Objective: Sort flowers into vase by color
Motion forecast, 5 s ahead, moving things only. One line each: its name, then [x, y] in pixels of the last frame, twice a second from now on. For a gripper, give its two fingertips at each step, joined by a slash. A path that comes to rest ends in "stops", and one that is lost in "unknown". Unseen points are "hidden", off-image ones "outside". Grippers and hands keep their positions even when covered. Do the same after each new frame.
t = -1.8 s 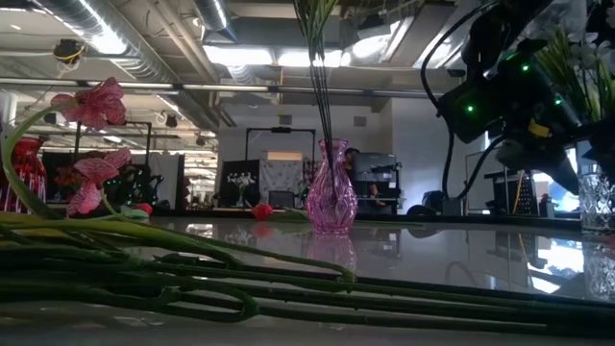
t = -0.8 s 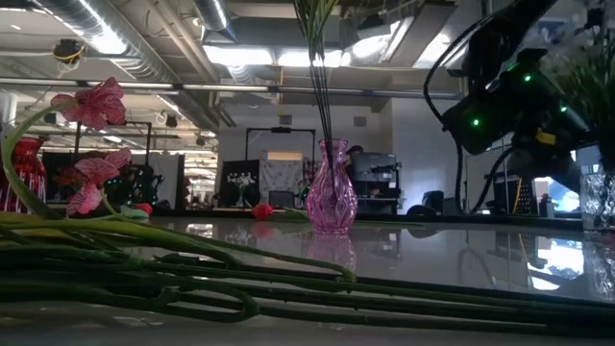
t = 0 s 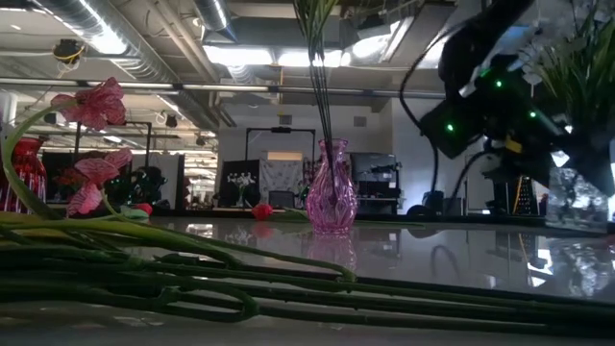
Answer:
clear glass vase: [579, 191] [575, 193] [571, 195] stops
white flower bouquet: [576, 79] [569, 80] [563, 81] [557, 82] stops
robot's right gripper: [607, 192]/[565, 193] [599, 204]/[544, 203] [555, 198]/[507, 196] [440, 145]/[433, 144] outside/[396, 2] outside outside outside outside outside outside

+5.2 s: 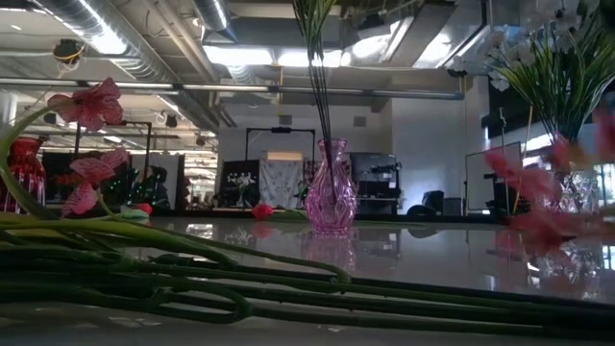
pink flower bunch: [572, 192] hidden hidden hidden [349, 30] [342, 45] [343, 58] [342, 68] stops
robot's right gripper: outside outside outside outside outside outside outside [332, 6]/[331, 9] [333, 9]/[328, 26] outside outside

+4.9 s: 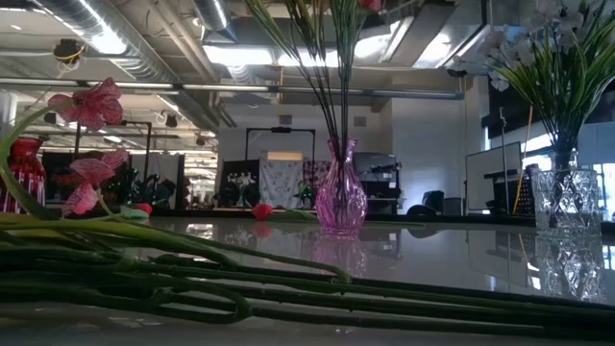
pink flower bunch: [187, 259] [187, 259] [187, 259] [187, 259] [184, 249] [181, 239] [199, 231] [306, 234] [360, 231] [341, 223] hidden
robot's right gripper: outside outside outside outside outside [96, 312]/[170, 275] [290, 214]/[292, 215] [580, 242]/[552, 237] [531, 267]/[466, 245] [441, 264]/[438, 262] outside

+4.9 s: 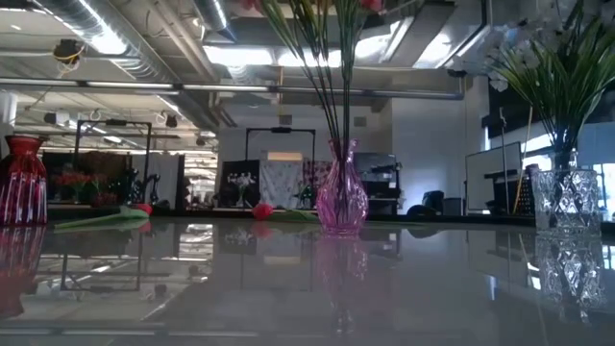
pink glass vase: [341, 191] [341, 191] [341, 191] [341, 191] [344, 191] [347, 190] [353, 191] [358, 191] stops
pink flower bunch: [310, 72] [310, 72] [310, 72] [320, 72] [327, 74] [334, 75] [337, 76] stops
pink flower bunch: hidden hidden hidden [332, 24] [337, 40] [343, 54] [350, 62] [358, 70] [362, 74] stops
robot's left gripper: outside outside outside outside outside outside outside outside outside outside [132, 57]/[147, 53]
robot's right gripper: outside outside outside outside outside outside outside/[340, 1] [339, 27]/[335, 32] [348, 7]/[334, 26] outside outside

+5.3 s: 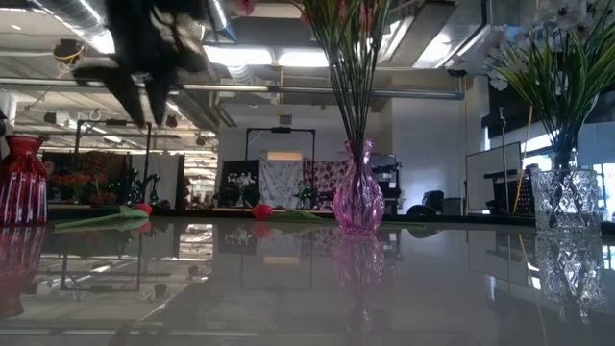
red glass vase: [22, 183] [22, 183] [22, 183] [22, 183] [22, 183] [22, 183] [22, 183] [22, 183] [16, 182] [6, 182] [4, 182]
red tulip: [111, 216] [111, 216] [113, 215] [115, 214] [165, 85] [131, 34] [103, 40] [75, 47] [62, 61] [52, 78] [48, 84]
robot's left gripper: [145, 126]/[160, 125] [127, 182]/[142, 182] [126, 213]/[141, 213] [145, 211]/[147, 211] [174, 81]/[174, 81] [147, 2]/[147, 2] outside outside [101, 11]/[101, 11] [80, 57]/[80, 53] [67, 35]/[63, 15]

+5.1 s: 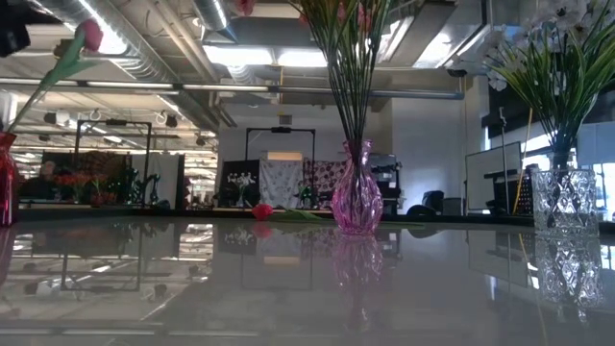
red tulip: hidden hidden hidden hidden hidden hidden hidden hidden [50, 123] [113, 62] hidden
robot's left gripper: [59, 24]/outside outside outside outside outside outside outside outside [133, 65]/[134, 64] outside outside

